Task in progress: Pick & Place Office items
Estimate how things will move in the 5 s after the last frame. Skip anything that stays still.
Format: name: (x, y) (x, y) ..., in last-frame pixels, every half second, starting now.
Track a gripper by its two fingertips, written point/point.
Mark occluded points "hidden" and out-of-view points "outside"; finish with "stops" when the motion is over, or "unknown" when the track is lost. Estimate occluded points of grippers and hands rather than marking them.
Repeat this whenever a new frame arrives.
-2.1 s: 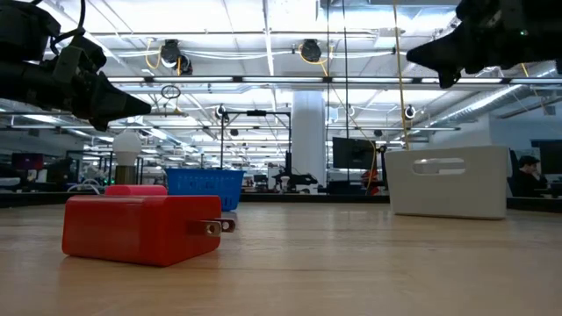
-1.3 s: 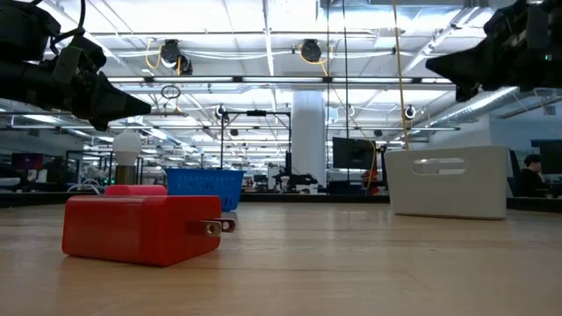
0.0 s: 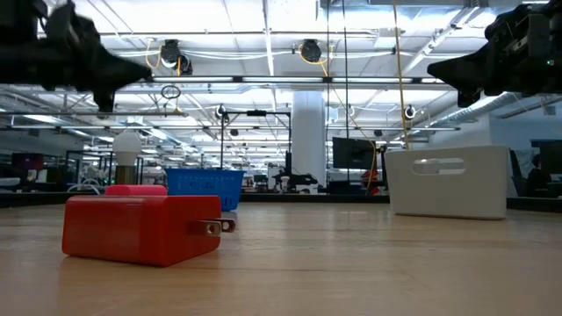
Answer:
pinkish-red USB charger: (136, 204) (136, 204) (136, 204) (136, 204) (138, 202) (144, 199) (146, 202) (163, 121) (155, 86) (139, 69) (132, 72)
robot's left gripper: (154, 87)/(153, 86) (163, 55)/(163, 54) (168, 116)/(162, 111) (174, 154)/(130, 149) (172, 173)/(124, 174) (171, 204)/(127, 213) (168, 204)/(140, 210) (184, 140)/(160, 142) (174, 52)/(158, 50) (150, 49)/(138, 43) (140, 68)/(130, 63)
robot's right gripper: (435, 87)/(435, 87) (435, 88)/(435, 88) (435, 93)/(435, 93) (435, 94)/(435, 94) stops

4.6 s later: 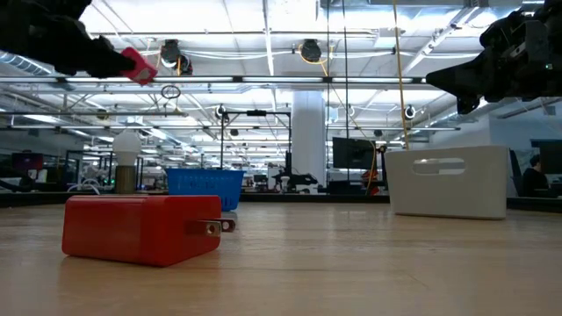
pinkish-red USB charger: (136, 66) (131, 73) (128, 78) (128, 66) (144, 32) (189, 5) (245, 0) (276, 0) hidden hidden hidden
robot's left gripper: (147, 63)/(137, 58) (139, 70)/(129, 65) (138, 82)/(126, 78) (138, 82)/(126, 77) (141, 38)/(130, 25) (194, 10)/outside outside outside outside outside outside
robot's right gripper: (433, 97)/(433, 97) (433, 97)/(433, 97) (433, 97)/(433, 97) (433, 97)/(433, 97) (433, 98)/(432, 98) (436, 60)/(435, 60) (420, 21)/(411, 16) outside outside outside (291, 8)/outside

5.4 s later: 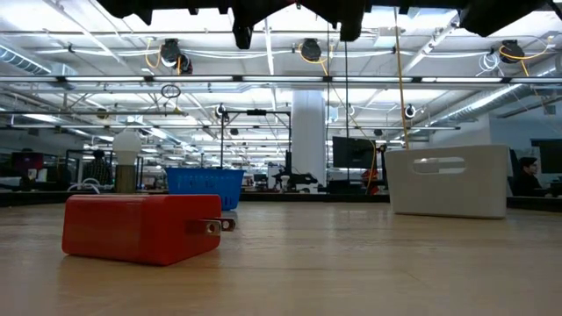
pinkish-red USB charger: (299, 0) (300, 0) (301, 0) (301, 0) (302, 0) (302, 0) (302, 1) hidden hidden (438, 11) (437, 54)
robot's left gripper: outside outside outside (303, 4)/outside (291, 4)/outside (214, 12)/outside (168, 44)/(166, 42) (153, 93)/(153, 93) (152, 108)/(151, 107) (153, 106)/(152, 105) (150, 115)/(149, 114)
robot's right gripper: outside (286, 8)/outside (287, 6)/outside (286, 6)/outside (288, 4)/outside (289, 18)/(294, 6) (289, 21)/(294, 10) (291, 18)/(296, 7) outside (442, 4)/(427, 15) (437, 62)/(427, 71)

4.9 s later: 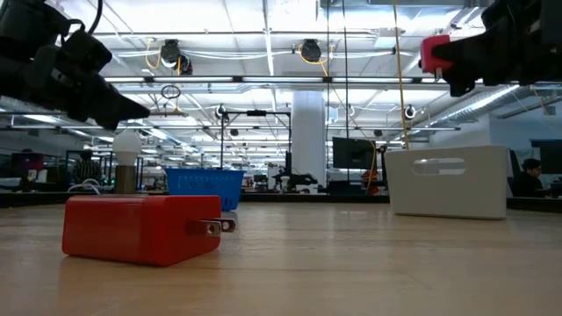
pinkish-red USB charger: (436, 54) (439, 51) (439, 102) (440, 153) (443, 177) (436, 180) stops
robot's left gripper: (151, 113)/(150, 112) (150, 115)/(149, 115) (151, 116)/(150, 116) (151, 116)/(150, 115) (151, 117)/(150, 116) (150, 117)/(150, 117) (151, 118)/(150, 117) (152, 118)/(150, 117) (149, 133)/(149, 132) (151, 115)/(150, 113) (159, 77)/(156, 74)
robot's right gripper: (436, 56)/(425, 66) (440, 60)/(430, 69) (422, 90)/(422, 96) (435, 160)/(438, 161) (443, 188)/(444, 187) (426, 176)/(429, 176) (409, 70)/(403, 82) (419, 86)/(418, 89) (420, 92)/(420, 93) stops

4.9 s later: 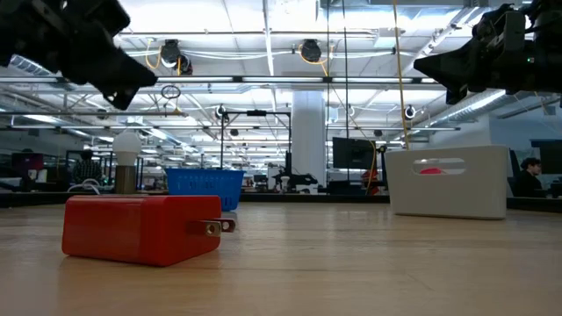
red wall charger with prongs: (144, 230) (144, 230) (144, 230) (144, 230) (144, 230) (149, 227) (155, 151) (184, 4) (186, 30) (160, 64) (156, 71)
robot's left gripper: (156, 84)/(154, 81) (184, 96)/(171, 84) (194, 162)/(113, 120) (162, 178)/(41, 125) (190, 205)/(77, 196) (225, 237)/(140, 248) (180, 247)/(120, 246) (222, 25)/(195, 4) (220, 23)/(208, 11) (190, 60)/(176, 49) (185, 64)/(175, 50)
robot's right gripper: (420, 93)/(420, 93) (420, 99)/(420, 99) (419, 100)/(419, 100) (418, 102)/(418, 102) (416, 97)/(416, 98) (417, 101)/(417, 101) (417, 101)/(417, 101) (418, 101)/(418, 102) (419, 96)/(419, 96) (421, 72)/(421, 72) (427, 80)/(427, 81)

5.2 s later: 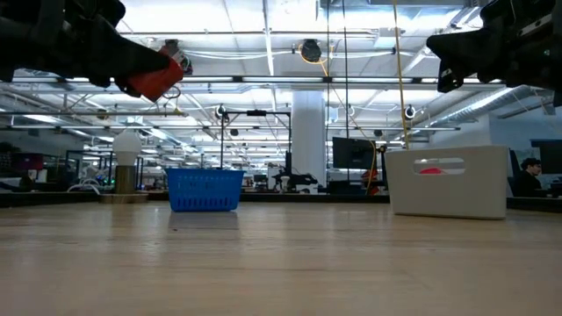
red wall charger with prongs: (155, 74) (165, 55) (193, 0) hidden hidden hidden hidden hidden hidden hidden hidden
robot's left gripper: (183, 72)/(172, 61) (186, 64)/(177, 45) outside outside outside outside outside outside outside outside outside
robot's right gripper: (432, 77)/(431, 77) (440, 57)/(440, 57) (407, 39)/(406, 38) (406, 6)/outside outside outside outside outside outside outside outside

